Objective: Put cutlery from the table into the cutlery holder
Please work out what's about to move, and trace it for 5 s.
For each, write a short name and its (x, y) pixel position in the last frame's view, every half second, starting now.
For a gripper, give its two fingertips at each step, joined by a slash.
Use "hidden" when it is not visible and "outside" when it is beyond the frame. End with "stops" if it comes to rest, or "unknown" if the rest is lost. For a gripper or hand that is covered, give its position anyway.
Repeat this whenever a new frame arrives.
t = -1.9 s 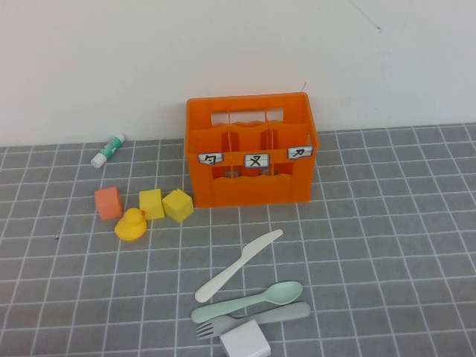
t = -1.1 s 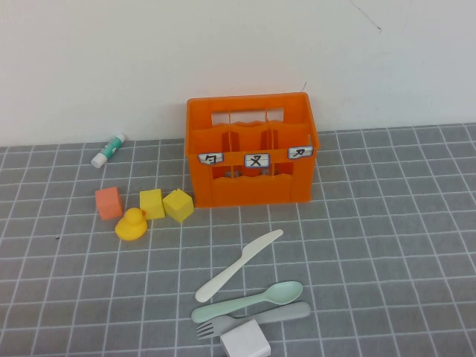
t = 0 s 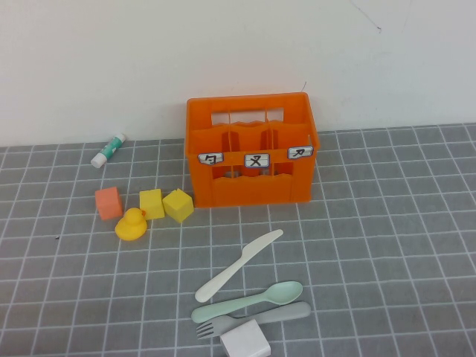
robot's left gripper: outside outside outside (7, 307)/(7, 307) (80, 253)/(80, 253) (165, 232)/(179, 261) (210, 244)/(228, 267) (244, 267)/(250, 293) (257, 270)/(263, 297) (251, 285)/(259, 311) (252, 288)/(256, 299)

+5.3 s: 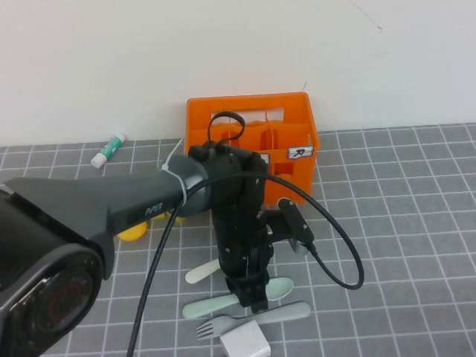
mint green spoon: (239, 297) (261, 214) (242, 167) (224, 121) (206, 77) (202, 74) (209, 116) (210, 141) hidden (219, 160) (219, 160)
robot's left gripper: (249, 296)/(251, 302) (269, 212)/(272, 219) (259, 183)/(264, 190) (177, 86)/(185, 87) (217, 83)/(225, 84) (191, 65)/(198, 65) (209, 104)/(216, 104) (191, 92)/(209, 94) (234, 106)/(235, 106) (248, 141)/(248, 141) (127, 178)/(127, 178)

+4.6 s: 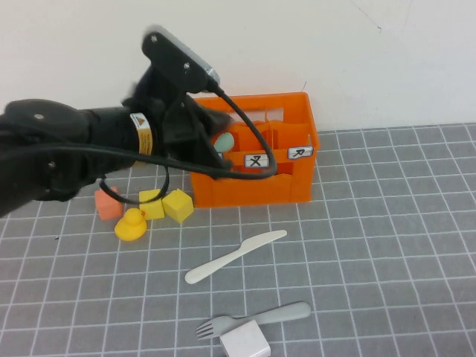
grey fork: (254, 319) (254, 319) (254, 319) (254, 318) (254, 317) (251, 313) (275, 227) (234, 108) (239, 85) (249, 78) (251, 105)
robot's left gripper: (225, 121)/(225, 122) (135, 220)/(135, 220) (237, 279)/(241, 289) (289, 296)/(298, 326) (282, 309)/(289, 333) (281, 310)/(284, 322) (300, 221)/(306, 235) (240, 71)/(254, 74) (221, 44)/(235, 43) (243, 57)/(255, 57) (244, 83)/(258, 84)

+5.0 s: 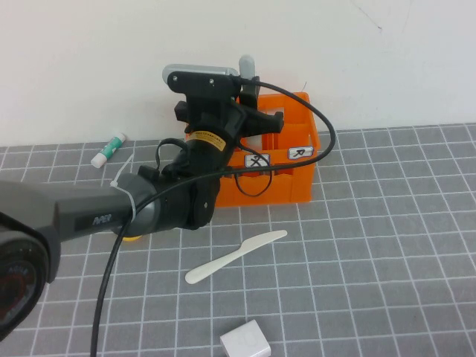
grey fork: (251, 105) (246, 134) (244, 146) stops
robot's left gripper: (244, 83)/(258, 84) (191, 8)/(207, 9) (140, 61)/(140, 61) (124, 165)/(124, 165) (42, 249)/(42, 249) outside outside stops

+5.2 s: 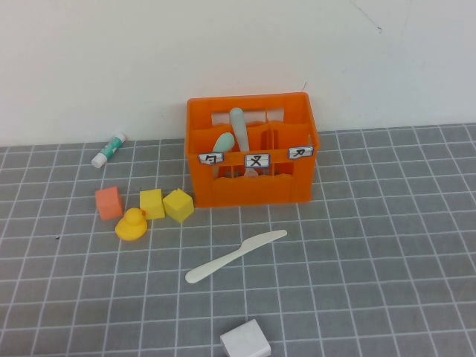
white plastic knife: (237, 255) (237, 255) (237, 255) (237, 255) (237, 255) (237, 255) (237, 255) (241, 263) (250, 273) (252, 281) (254, 288)
robot's right gripper: outside outside (343, 251)/(343, 251) (258, 261)/(244, 238) (235, 269)/(224, 255) (218, 273)/(205, 252) (217, 280)/(206, 259) (218, 285)/(211, 266) (226, 292)/(221, 278) (219, 288)/(219, 283) (224, 261)/(224, 260)

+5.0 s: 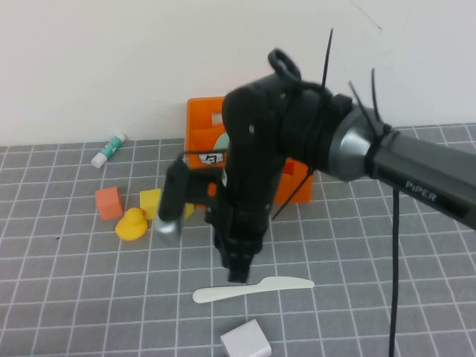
white plastic knife: (254, 289) (254, 288) (254, 287) (250, 285) (238, 218) (270, 106) (283, 77) (279, 117) (282, 139) stops
robot's right gripper: (228, 262)/(228, 260) (242, 292)/(242, 276) (241, 297)/(241, 282) (243, 306)/(243, 298) (216, 238)/(219, 229) (281, 82)/(291, 77) (273, 68)/(282, 64) (276, 91)/(290, 85) (278, 75)/(295, 65) (346, 91)/(367, 79) (451, 164)/(475, 140)

